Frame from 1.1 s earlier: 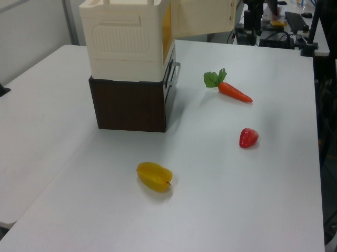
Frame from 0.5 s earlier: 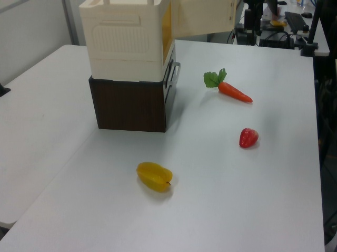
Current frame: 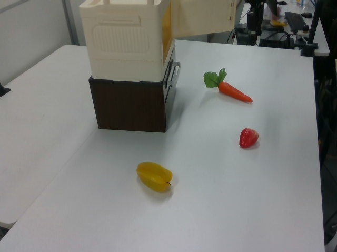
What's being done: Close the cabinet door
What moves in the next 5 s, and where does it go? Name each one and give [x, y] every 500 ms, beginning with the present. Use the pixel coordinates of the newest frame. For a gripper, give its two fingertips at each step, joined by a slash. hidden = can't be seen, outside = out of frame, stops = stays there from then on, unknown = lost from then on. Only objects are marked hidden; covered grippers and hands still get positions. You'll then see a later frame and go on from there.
cream cabinet door with copper handle: [204, 15] [204, 15] [204, 15] [204, 15] [204, 15] [204, 15] [206, 21] [200, 25] [190, 28] [174, 31] [166, 31]
gripper: [258, 35]/[254, 41] [260, 30]/[260, 30] [261, 10]/[262, 10] outside outside [224, 4]/[225, 5] [216, 15]/[216, 15] [222, 20]/[222, 20] [207, 31]/[207, 31] [180, 39]/[180, 39] [160, 47]/[160, 47]

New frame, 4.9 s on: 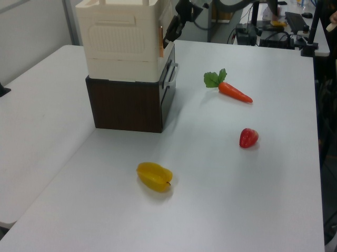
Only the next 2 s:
gripper: [162, 47]/[162, 47] [160, 47]/[160, 47] [190, 62]/[190, 62] [227, 47]/[227, 48] [247, 36]/[240, 42]

